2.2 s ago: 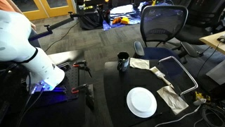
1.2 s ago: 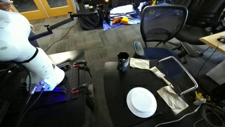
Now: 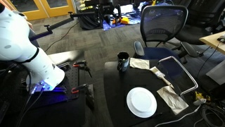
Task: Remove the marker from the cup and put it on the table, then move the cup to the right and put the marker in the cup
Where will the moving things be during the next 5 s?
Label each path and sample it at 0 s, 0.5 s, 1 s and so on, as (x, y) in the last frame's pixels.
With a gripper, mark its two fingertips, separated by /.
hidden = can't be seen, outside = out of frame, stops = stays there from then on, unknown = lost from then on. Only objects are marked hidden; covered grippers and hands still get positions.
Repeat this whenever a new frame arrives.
gripper: (116, 26)/(103, 27) (117, 28)/(103, 29) (119, 35)/(106, 35) (124, 41)/(111, 41) (124, 41)/(111, 41) (125, 43)/(113, 44) (125, 49)/(116, 50) (124, 52)/(117, 53) (124, 52)/(119, 53) (126, 54)/(121, 54) (127, 56)/(123, 56)

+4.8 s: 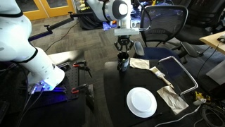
yellow marker: hidden hidden hidden hidden hidden hidden (124, 61) (122, 54) (121, 43) (121, 39) (125, 44)
gripper: (126, 55)/(123, 55) (127, 57)/(123, 57) (127, 58)/(123, 58) (127, 59)/(122, 59) (127, 60)/(122, 60) (126, 60)/(124, 60) (126, 57)/(124, 58) (123, 51)/(122, 51) (122, 39)/(120, 39) (120, 34)/(117, 34) (123, 40)/(122, 40)

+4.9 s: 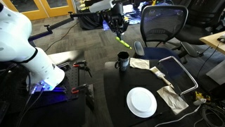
yellow marker: (123, 43) (136, 49) (144, 54) (148, 59) (152, 64) (154, 69) (152, 74) (150, 75) (148, 81) (147, 84) (147, 84)
gripper: (122, 40)/(120, 39) (134, 45)/(133, 45) (140, 50)/(139, 49) (145, 53)/(143, 52) (149, 60)/(148, 59) (149, 65)/(148, 65) (149, 71)/(148, 70) (147, 72)/(146, 71) (149, 73)/(146, 70) (151, 63)/(144, 59) (141, 54)/(135, 50)

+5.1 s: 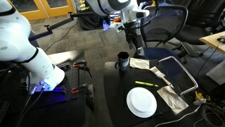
black mug: (123, 61) (123, 61) (123, 61) (123, 61) (123, 61) (123, 61) (123, 61) (123, 63) (123, 65) (123, 73) (122, 78)
gripper: (139, 53)/(132, 48) (133, 53)/(126, 48) (132, 55)/(125, 49) (130, 58)/(123, 53) (131, 60)/(124, 54) (130, 63)/(124, 57) (129, 62)/(126, 60) (128, 62)/(127, 61) (127, 67)/(127, 66) (126, 76)/(126, 75) (122, 82)/(123, 81)

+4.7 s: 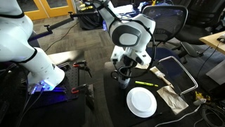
black mug: (122, 77) (122, 80) (121, 82) (120, 83) stops
gripper: (124, 80)/(124, 78) (121, 84)/(121, 83) (120, 85)/(121, 84) (120, 88)/(123, 81) (120, 87)/(125, 76) (119, 82)/(123, 71) (128, 65)/(129, 55) (143, 61)/(140, 53) (149, 70)/(145, 62) (149, 71)/(146, 62) (152, 78)/(149, 68)

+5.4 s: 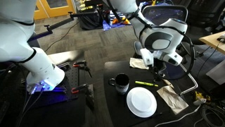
yellow marker: (147, 84) (147, 84) (147, 84) (147, 84) (147, 84) (147, 85) (148, 84) (148, 76) (142, 67) (137, 61) (134, 56)
gripper: (153, 82)/(149, 72) (155, 86)/(150, 75) (155, 87)/(150, 76) (155, 88)/(151, 78) (153, 89)/(151, 81) (153, 87)/(153, 85) (154, 86)/(154, 84) (156, 78)/(156, 76) (150, 69)/(150, 67) (142, 58)/(142, 56) (141, 57)/(141, 55)

